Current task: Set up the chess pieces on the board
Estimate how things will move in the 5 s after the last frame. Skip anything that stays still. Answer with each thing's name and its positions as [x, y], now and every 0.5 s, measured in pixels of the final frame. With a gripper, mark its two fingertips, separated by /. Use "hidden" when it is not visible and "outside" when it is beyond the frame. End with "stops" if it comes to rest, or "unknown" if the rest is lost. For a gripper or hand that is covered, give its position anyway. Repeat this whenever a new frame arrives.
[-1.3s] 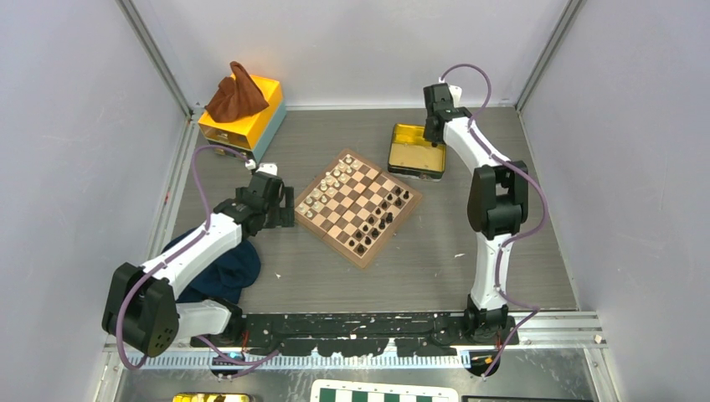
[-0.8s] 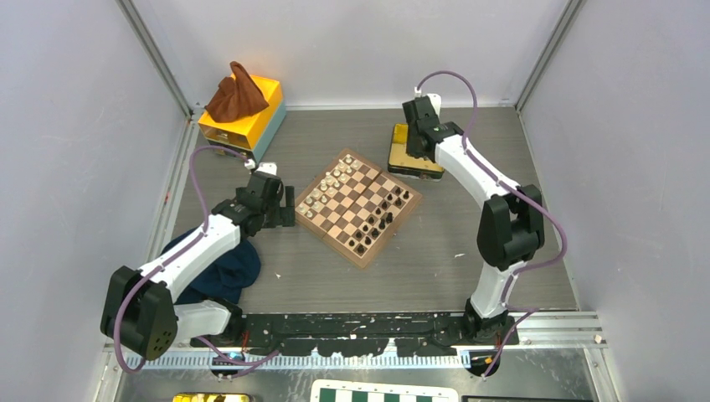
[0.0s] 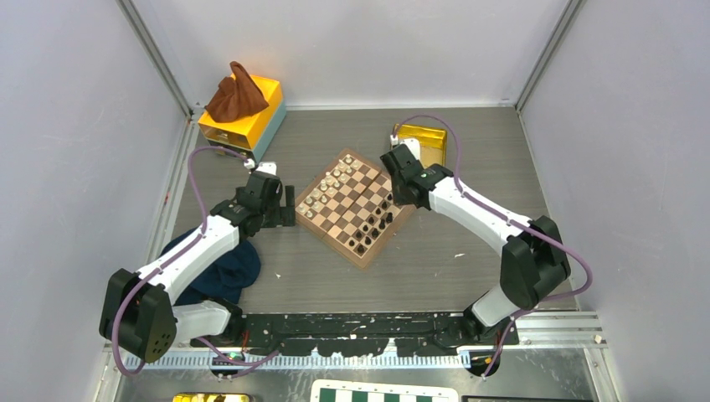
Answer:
robot's right gripper: [404, 196]/[407, 196] [398, 202]/[401, 202] [395, 204]/[398, 204] [394, 207]/[396, 207] [392, 206]/[395, 206] [391, 205]/[394, 205] [391, 206]/[396, 206] [391, 207]/[397, 206] [391, 204]/[396, 204] [388, 193]/[397, 192] [410, 160]/[428, 160]

